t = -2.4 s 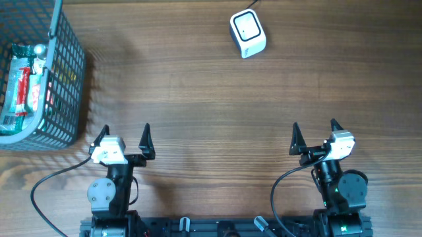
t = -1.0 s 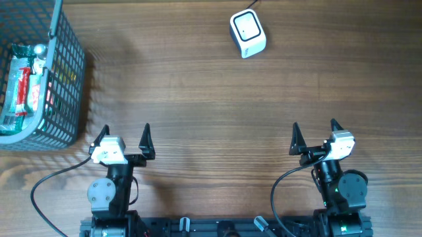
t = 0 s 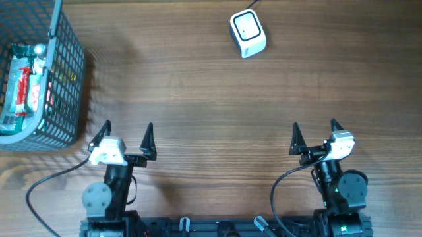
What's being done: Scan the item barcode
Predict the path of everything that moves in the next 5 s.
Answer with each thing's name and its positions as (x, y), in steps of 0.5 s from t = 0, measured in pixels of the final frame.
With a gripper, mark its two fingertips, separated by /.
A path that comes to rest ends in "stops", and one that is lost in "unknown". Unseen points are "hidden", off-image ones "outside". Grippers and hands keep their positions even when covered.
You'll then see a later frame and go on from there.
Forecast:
pink tissue pack: (42, 94) (42, 94) (42, 94) (42, 94) (42, 94) (40, 87) (33, 53) (25, 19) (162, 32) hidden hidden
robot's left gripper: (112, 121)/(147, 123) (75, 102)/(120, 93) outside/(21, 13) outside/(3, 72) (21, 104)/(53, 92) (42, 109)/(62, 102) (25, 93)/(41, 87) outside/(19, 22) (169, 50)/(189, 50) (240, 81)/(258, 83) (258, 103)/(275, 107)

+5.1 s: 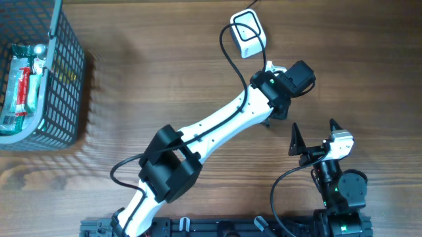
yellow bottle with silver cap: (55, 65) (55, 65) (55, 65) (55, 65) (55, 65) (55, 65) (55, 65) (55, 65) (55, 65) (39, 51) (13, 27)
robot's left gripper: (259, 104)/(275, 107) (262, 108)/(277, 111) (258, 111)/(278, 115) (255, 102)/(286, 112) (204, 26)/(243, 24) outside outside outside/(4, 19) (21, 64)/(39, 41) (45, 66)/(53, 57) (8, 33)/(14, 26)

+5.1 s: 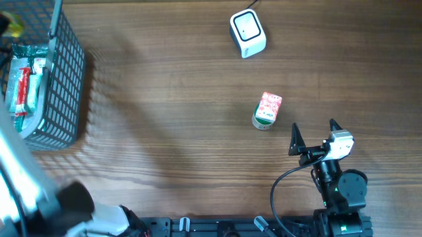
yellow bottle with silver cap: (8, 22) (131, 54) (213, 83) (230, 90) (234, 93) stops
robot's left gripper: outside (121, 45)/(131, 41) (214, 71)/(224, 71) (234, 85)/(243, 86) (226, 89)/(251, 91) (204, 53)/(240, 52) (44, 27)/(83, 1) outside outside outside outside

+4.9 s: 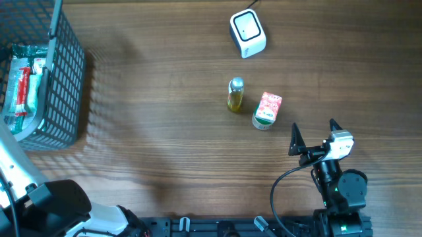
green 3M gloves package: (25, 89) (25, 89) (25, 89) (25, 89) (25, 89) (25, 89) (25, 88) (12, 74) (1, 65) (90, 61) (176, 86)
red stick sachet: (22, 91) (22, 91) (22, 91) (22, 91) (22, 91) (22, 91) (23, 93) (4, 80) hidden (100, 71) (173, 96)
pale mint packet: (34, 93) (34, 93) (34, 93) (34, 93) (34, 93) (34, 93) (32, 93) (13, 80) hidden hidden hidden
robot's left gripper: outside outside outside outside/(13, 70) (6, 89)/(39, 84) (21, 89)/(52, 89) (33, 90)/(40, 90) (4, 68)/(10, 67) outside (79, 45)/(85, 43) (181, 84)/(185, 84)

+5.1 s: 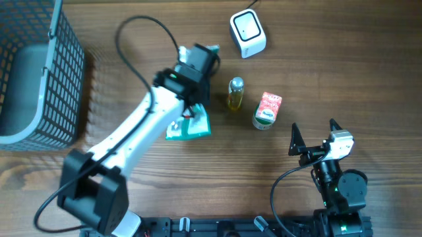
green 3M gloves package: (193, 93) (188, 111) stops
red stick sachet: (191, 102) (199, 117) (212, 127) (219, 129) stops
robot's left gripper: (189, 89)/(193, 90) (190, 105)/(205, 107) (172, 87)/(205, 88) outside/(42, 3) (15, 81)/(60, 62) (17, 86)/(62, 67) stops

